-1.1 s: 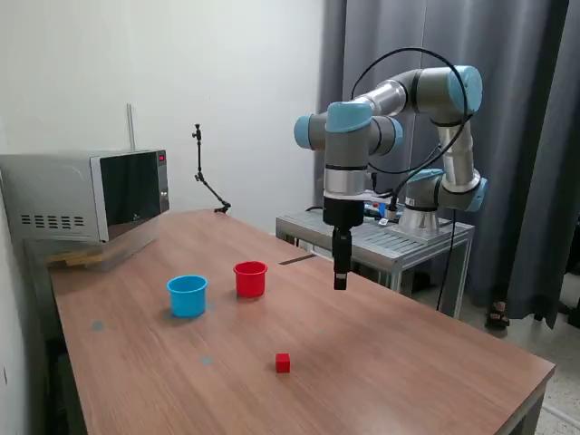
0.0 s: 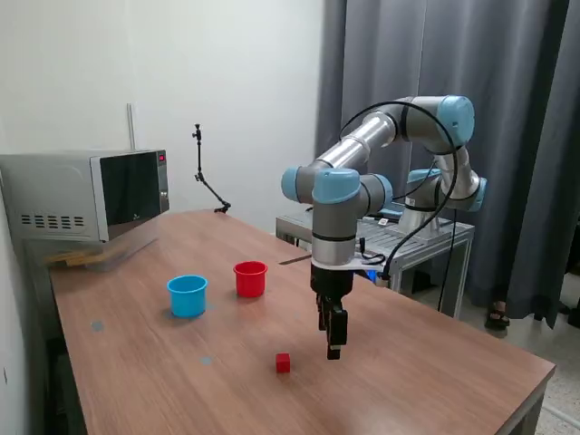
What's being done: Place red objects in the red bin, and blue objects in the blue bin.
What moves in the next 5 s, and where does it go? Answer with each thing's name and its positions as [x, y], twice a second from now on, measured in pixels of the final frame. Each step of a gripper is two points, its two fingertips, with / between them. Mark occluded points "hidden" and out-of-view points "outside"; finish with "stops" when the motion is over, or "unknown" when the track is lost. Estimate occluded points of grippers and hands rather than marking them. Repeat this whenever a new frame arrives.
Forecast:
small red cube: [283, 362] [283, 362] [283, 362] [283, 362] [283, 362] [283, 362] [283, 362] [283, 362] [282, 362] [279, 328] [275, 295]
gripper: [325, 331]/[334, 357] [313, 331]/[323, 356] [301, 335]/[308, 359] [297, 343]/[308, 368] [293, 347]/[307, 371] [288, 352]/[301, 376] [279, 350]/[290, 374] [280, 369]/[280, 369] [276, 365]/[276, 365] [274, 336]/[274, 336] [271, 298]/[271, 298]

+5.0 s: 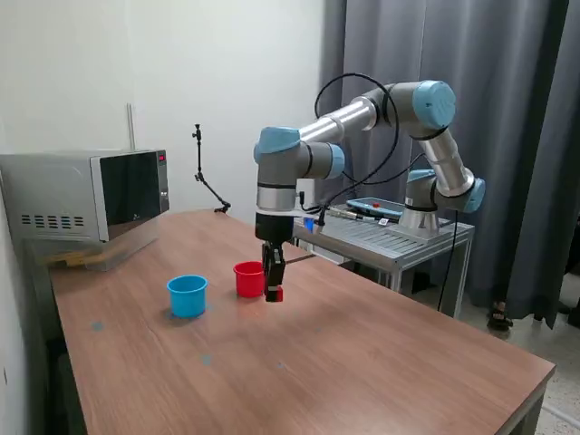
small red cube: [275, 295] [271, 271] [271, 254] [264, 251] [263, 251] [261, 250] [259, 249] hidden hidden hidden hidden
gripper: [271, 298]/[271, 298] [264, 272]/[264, 272] [270, 258]/[270, 258] [259, 253]/[259, 253] [258, 253]/[258, 253] [259, 254]/[259, 254] [256, 253]/[256, 253] [257, 246]/[253, 254] [258, 241]/[254, 252] [275, 213]/[282, 222] [312, 162]/[334, 164]

